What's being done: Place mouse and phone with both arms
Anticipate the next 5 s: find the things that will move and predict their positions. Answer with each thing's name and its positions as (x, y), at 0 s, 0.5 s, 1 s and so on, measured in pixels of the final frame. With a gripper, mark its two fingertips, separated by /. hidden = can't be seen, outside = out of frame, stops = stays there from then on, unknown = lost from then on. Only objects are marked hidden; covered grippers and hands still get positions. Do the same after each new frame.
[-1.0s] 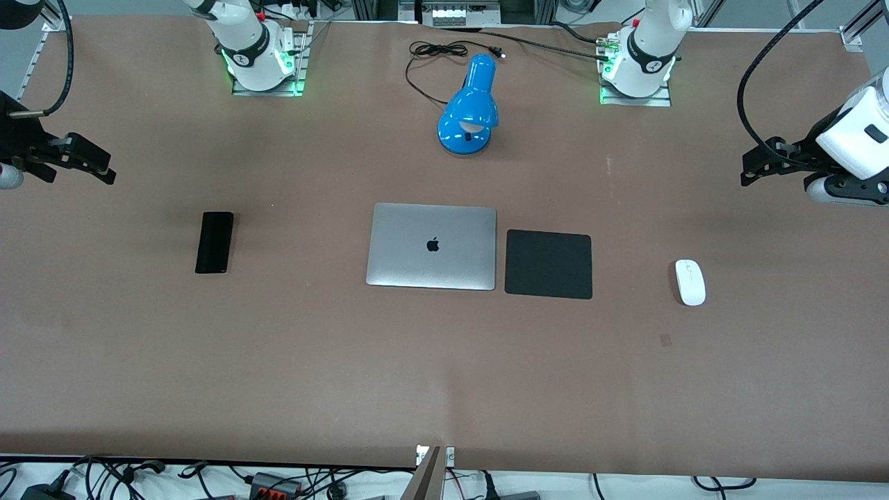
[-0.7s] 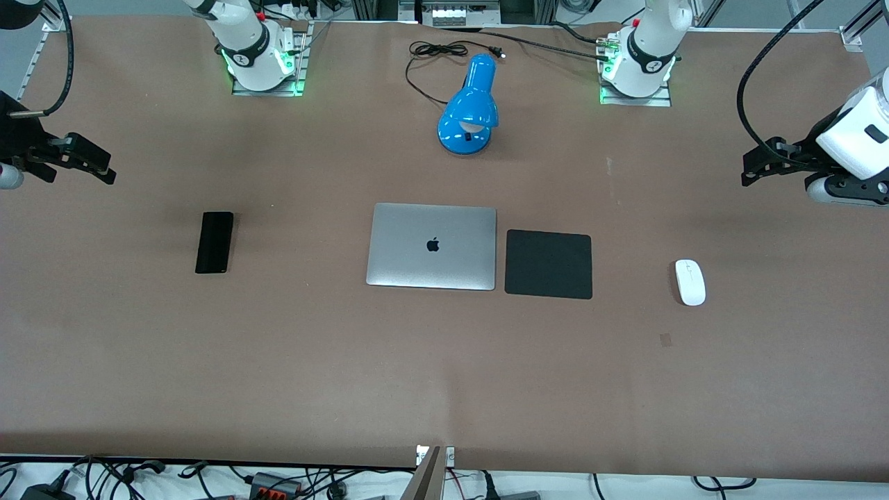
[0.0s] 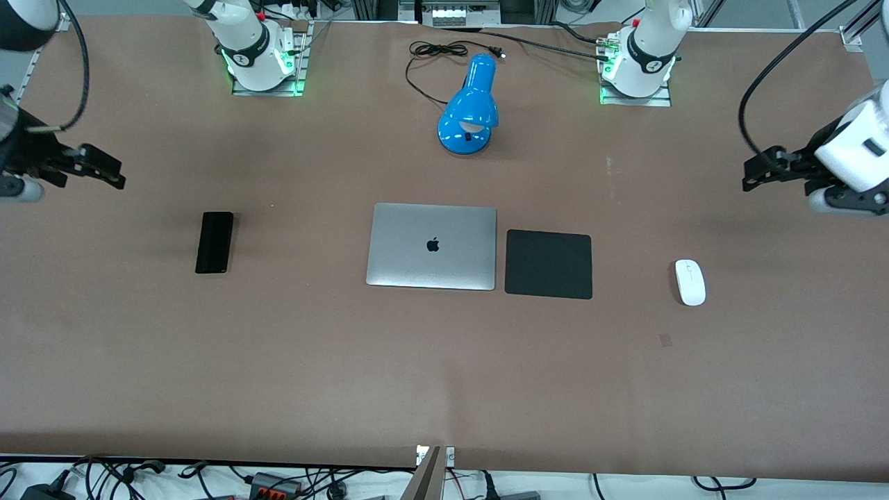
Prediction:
black smartphone: (214, 242) (214, 242) (214, 242) (214, 242) (214, 242) (214, 242) (214, 242) (227, 249) (280, 249) (329, 250) (339, 249)
white computer mouse: (690, 282) (690, 282) (690, 282) (690, 282) (690, 282) (690, 282) (689, 282) (668, 282) (608, 270) (553, 260) (551, 262)
robot's left gripper: (747, 186)/(803, 190) (729, 205)/(782, 209) (736, 227)/(781, 229) (698, 284)/(735, 284) (679, 286)/(714, 287) (671, 285)/(706, 286) (676, 288)/(699, 289) (650, 285)/(674, 286) (559, 262)/(582, 260) (544, 258)/(567, 259) (536, 265)/(559, 266)
robot's right gripper: (67, 183)/(120, 184) (112, 221)/(159, 222) (162, 238)/(201, 239) (191, 238)/(225, 239) (196, 239)/(230, 240) (198, 239)/(230, 240) (200, 240)/(228, 241) (210, 249)/(240, 247) (269, 246)/(299, 248) (315, 244)/(343, 251) (326, 243)/(353, 250)

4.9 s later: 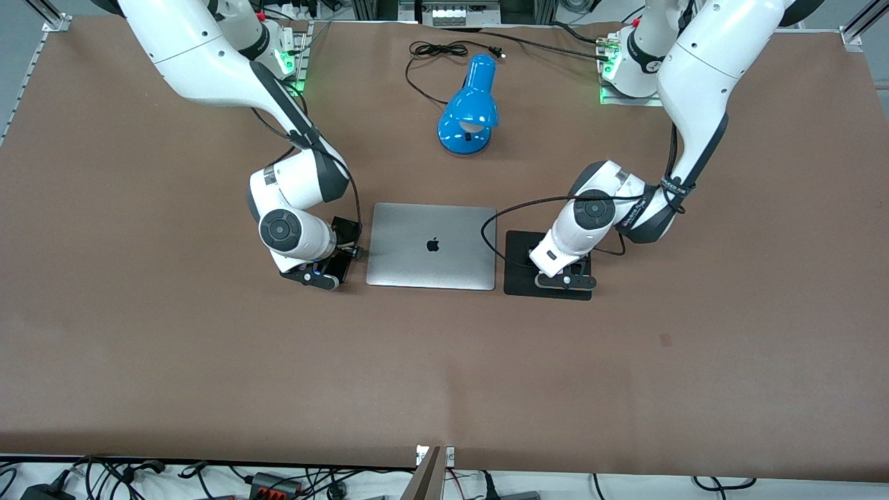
robot's left gripper: (536, 264)/(559, 265) (533, 265)/(568, 267) (561, 274)/(601, 273) (646, 267)/(695, 266) (706, 205)/(763, 205) (718, 202)/(769, 203) (751, 186)/(806, 189) stops
robot's right gripper: (325, 243)/(352, 251) (327, 242)/(354, 249) (316, 246)/(351, 255) (259, 252)/(302, 260) (180, 250)/(232, 257) (69, 246)/(127, 249) (34, 228)/(95, 227) (55, 193)/(113, 194) stops

